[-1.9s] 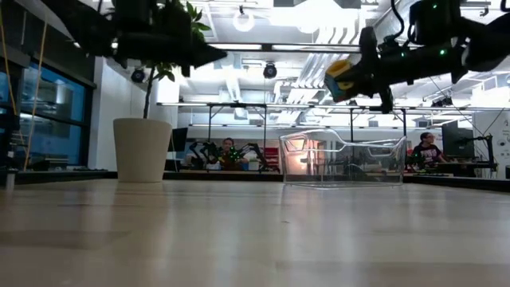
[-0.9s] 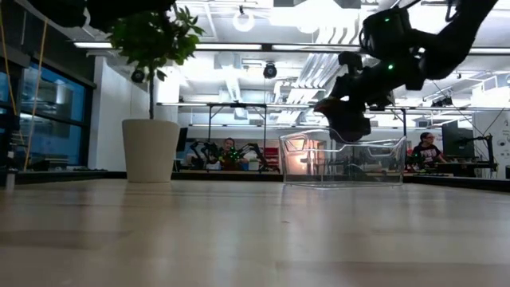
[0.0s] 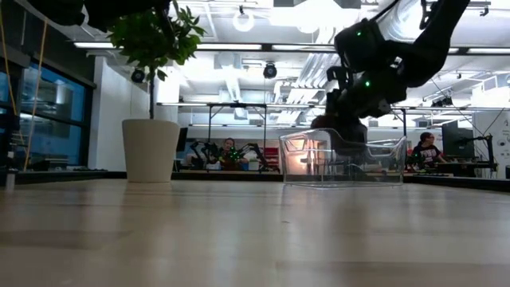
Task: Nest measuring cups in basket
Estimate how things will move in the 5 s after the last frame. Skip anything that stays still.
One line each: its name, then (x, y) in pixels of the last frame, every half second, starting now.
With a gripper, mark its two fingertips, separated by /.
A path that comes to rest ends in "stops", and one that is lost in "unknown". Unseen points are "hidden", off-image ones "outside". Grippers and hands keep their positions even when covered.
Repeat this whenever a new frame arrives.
stack of colorful measuring cups: (343, 134) (340, 160) (341, 164) stops
clear plastic basket: (342, 160) (344, 160) (350, 160) stops
robot's right gripper: (325, 119)/(326, 123) (322, 146)/(322, 150) (315, 148)/(316, 159) (317, 148)/(317, 159) (315, 150)/(317, 161) (314, 151)/(315, 162) (313, 147)/(315, 167) (312, 144)/(316, 171) (311, 142)/(316, 174) (308, 137)/(313, 168) (305, 133)/(310, 165)

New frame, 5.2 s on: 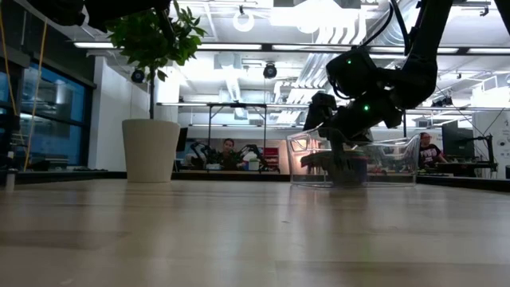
robot's right gripper: (303, 133)/(309, 165) (302, 136)/(309, 168) (297, 139)/(305, 171) (292, 137)/(301, 168) (287, 139)/(298, 169) (297, 129)/(315, 157) (294, 124)/(313, 153) (300, 101)/(322, 130) (324, 73)/(348, 105) (326, 64)/(334, 87) (313, 31)/(313, 32)

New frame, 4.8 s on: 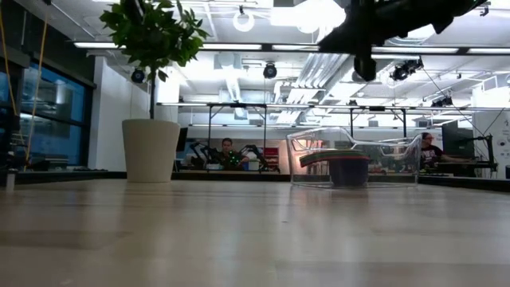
robot's left gripper: outside outside (112, 6)/(112, 6) (117, 35)/(117, 35) (119, 39)/(119, 39) (118, 58)/(118, 58) stops
robot's right gripper: (319, 48)/(319, 51) (312, 29)/(312, 29) (316, 22)/(316, 22) (325, 18)/(325, 18) (358, 9)/(358, 9) (395, 36)/(395, 36) (397, 82)/(397, 82) (402, 88)/(402, 88) stops

